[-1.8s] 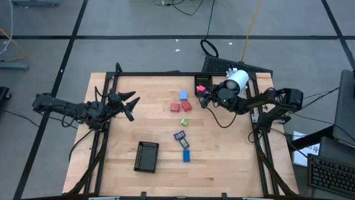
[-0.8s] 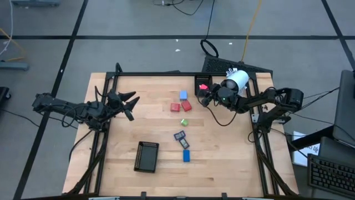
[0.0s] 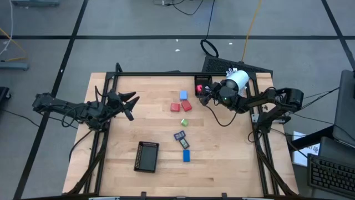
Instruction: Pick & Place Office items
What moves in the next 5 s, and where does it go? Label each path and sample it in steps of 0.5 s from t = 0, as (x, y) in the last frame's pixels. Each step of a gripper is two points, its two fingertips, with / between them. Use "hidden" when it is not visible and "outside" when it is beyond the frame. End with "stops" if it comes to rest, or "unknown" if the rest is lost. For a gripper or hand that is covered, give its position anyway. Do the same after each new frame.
robot's left gripper: (136, 92)/(139, 96) (139, 95)/(143, 99) (157, 106)/(161, 115) (176, 113)/(178, 125) (188, 117)/(189, 128) (186, 121)/(186, 131) (184, 120)/(185, 130) (184, 114)/(186, 125) (185, 110)/(187, 122) (183, 108)/(187, 118) (186, 107)/(189, 118)
robot's right gripper: (200, 87)/(204, 83) (196, 92)/(200, 87) (203, 105)/(203, 95) stops

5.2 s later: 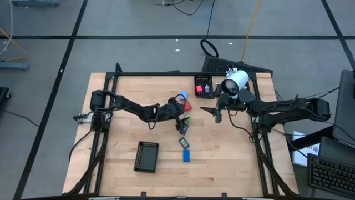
robot's left gripper: (186, 106)/(190, 117) (187, 111)/(192, 122) (187, 112)/(192, 122) (187, 113)/(192, 123) (186, 113)/(190, 121) (188, 112)/(190, 120) (185, 113)/(187, 122) (190, 119)/(192, 127) (190, 119)/(192, 127) (190, 119)/(191, 127) (189, 112)/(191, 122)
robot's right gripper: (200, 105)/(201, 96) (200, 105)/(201, 96) (200, 105)/(201, 96) (201, 105)/(201, 96) (201, 105)/(201, 96) (200, 105)/(201, 96) (199, 115)/(199, 105) (192, 121)/(193, 113) (188, 128)/(188, 121) stops

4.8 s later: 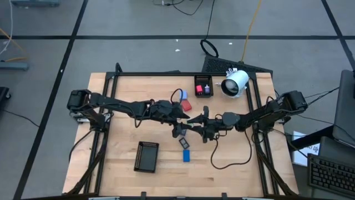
green stamp: (190, 124) (191, 124) (195, 115) (200, 100) (204, 89) (204, 91) stops
robot's left gripper: (190, 117)/(191, 126) (184, 108)/(185, 120) (174, 104)/(177, 115) (145, 91)/(150, 101) (139, 88)/(145, 96) (140, 89)/(146, 96) (140, 89)/(146, 96) (144, 93)/(150, 100) (157, 98)/(162, 105) (170, 99)/(175, 107) (175, 105)/(177, 114)
robot's right gripper: (187, 127)/(187, 122) (188, 125)/(188, 120) (192, 120)/(191, 115) (197, 97)/(199, 93) (200, 88)/(203, 85) (200, 88)/(204, 84) (199, 88)/(202, 84) (198, 96)/(200, 90) (200, 97)/(202, 90) stops

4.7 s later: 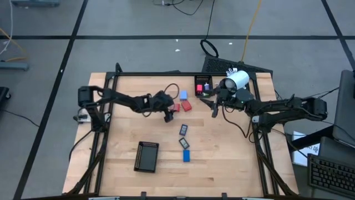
red staple box: (175, 108) (176, 109) (176, 110) (176, 110) (176, 110) (175, 112) (176, 111) (177, 107) (182, 111) (183, 114) (184, 115)
robot's left gripper: (173, 101)/(176, 111) (174, 108)/(177, 117) (174, 108)/(177, 117) (173, 108)/(177, 116) (173, 108)/(176, 117) (174, 111)/(176, 117) (175, 107)/(177, 114) (175, 102)/(178, 110) (181, 106)/(183, 114) (184, 111)/(185, 119) (184, 110)/(185, 120)
robot's right gripper: (200, 97)/(202, 91) (200, 99)/(201, 92) (200, 99)/(201, 93) (199, 101)/(201, 94) (199, 101)/(201, 94) (199, 101)/(201, 94) (199, 101)/(201, 94) (199, 102)/(201, 96) (192, 114)/(192, 105) (185, 119)/(185, 107) (185, 117)/(185, 110)

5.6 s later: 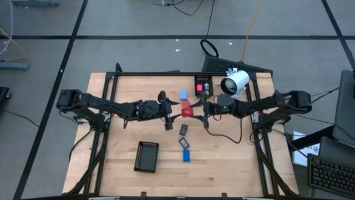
red staple box: (187, 112) (199, 88) (200, 81) (201, 80) stops
robot's left gripper: (180, 104)/(182, 114) (180, 105)/(182, 114) (181, 104)/(183, 114) (181, 104)/(183, 114) (181, 104)/(183, 114) (181, 104)/(183, 114) (177, 96)/(181, 105) stops
robot's right gripper: (188, 114)/(188, 106) (197, 89)/(202, 84) (198, 82)/(203, 77) (200, 81)/(205, 77) (197, 82)/(205, 75) (191, 87)/(198, 78) (188, 116)/(188, 104) (191, 118)/(191, 107) (187, 106)/(194, 96) (183, 110)/(189, 101) (182, 112)/(187, 105)

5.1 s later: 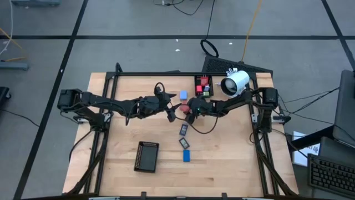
red staple box: (185, 107) (186, 106) (192, 102) (199, 98) (203, 90) (205, 88) (203, 87) (201, 87) (202, 88) hidden (204, 88)
robot's right gripper: (183, 111)/(187, 105) (184, 109)/(187, 103) (193, 106)/(195, 100) (199, 101)/(202, 95) (203, 91)/(207, 87) (203, 91)/(208, 87) (201, 91)/(206, 87) (200, 90)/(205, 85) (199, 90)/(206, 85) (191, 94)/(196, 87) (189, 110)/(190, 102)

